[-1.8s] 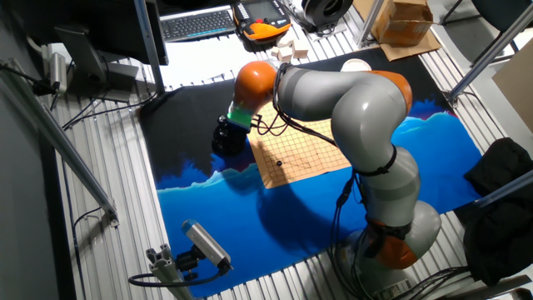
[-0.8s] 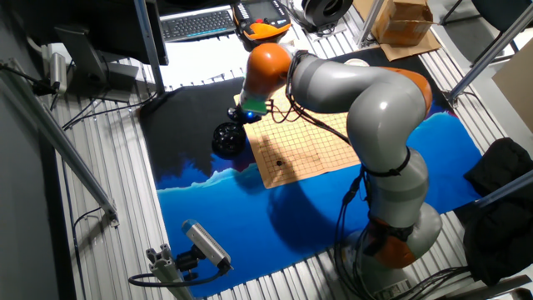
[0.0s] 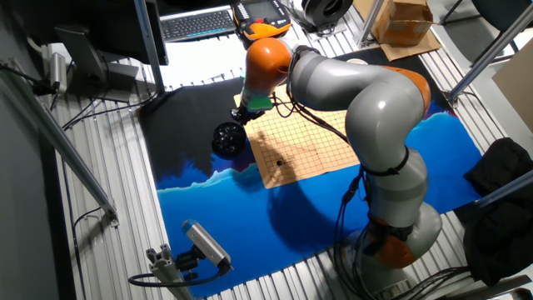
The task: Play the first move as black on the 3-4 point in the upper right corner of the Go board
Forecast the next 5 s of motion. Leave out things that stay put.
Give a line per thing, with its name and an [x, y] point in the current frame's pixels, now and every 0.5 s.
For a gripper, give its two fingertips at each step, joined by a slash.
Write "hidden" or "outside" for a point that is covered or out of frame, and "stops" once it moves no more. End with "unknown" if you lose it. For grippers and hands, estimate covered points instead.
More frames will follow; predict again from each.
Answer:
black Go stone: [242, 124] [245, 124] [247, 123] [247, 123] [249, 123] [254, 121] [265, 113] [275, 109] [286, 105] [293, 103] [302, 102]
gripper: [243, 123]/[244, 123] [246, 123]/[248, 123] [246, 123]/[248, 123] [246, 123]/[248, 123] [247, 123]/[248, 123] [255, 120]/[256, 120] [266, 110]/[267, 110] [279, 106]/[280, 106] [288, 103]/[290, 104] [288, 103]/[289, 104] [299, 103]/[300, 103]

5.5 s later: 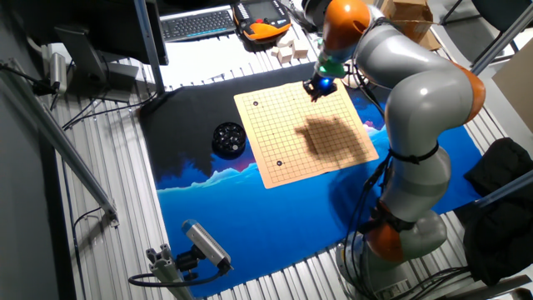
black Go stone: [314, 100] [310, 103] [305, 103] [305, 103] [311, 105] [317, 107] [327, 106] [326, 105] [327, 105] [330, 106] [333, 107]
gripper: [312, 100]/[313, 100] [309, 102]/[310, 102] [303, 103]/[304, 103] [303, 103]/[304, 103] [303, 103]/[304, 103] [314, 106]/[316, 107] [326, 106]/[327, 106] [324, 105]/[326, 105] [324, 105]/[326, 105] stops

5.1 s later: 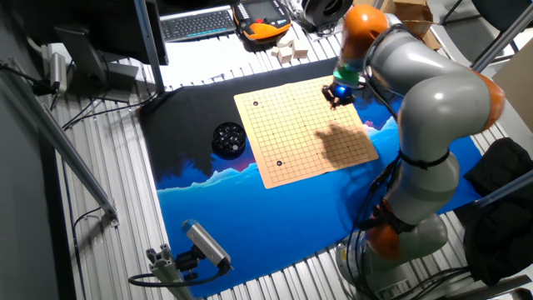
black Go stone: [333, 107] [338, 109] [344, 111] [349, 112] [349, 114] [348, 116] [348, 118] [347, 121] stops
gripper: [331, 108]/[333, 108] [346, 112]/[347, 113] [346, 112]/[347, 112] [346, 112]/[347, 113] [346, 112]/[347, 113] [346, 112]/[347, 113] [345, 118]/[346, 119] [344, 121]/[345, 122] stops

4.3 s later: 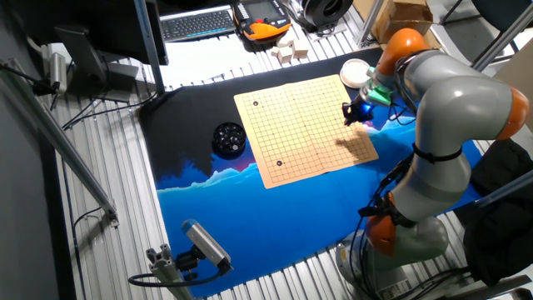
black Go stone: [346, 123] [346, 124] [346, 124] [345, 127] [343, 136] [341, 138] [341, 138] [341, 138] [343, 139] [347, 140] [348, 140]
gripper: [344, 123]/[345, 124] [344, 124]/[345, 124] [344, 124]/[345, 124] [342, 126]/[344, 126] [340, 135]/[341, 136] [339, 138]/[340, 138] [338, 138]/[339, 139] [338, 138]/[339, 139] [338, 138]/[340, 139] [343, 140]/[344, 140] [347, 140]/[348, 140]

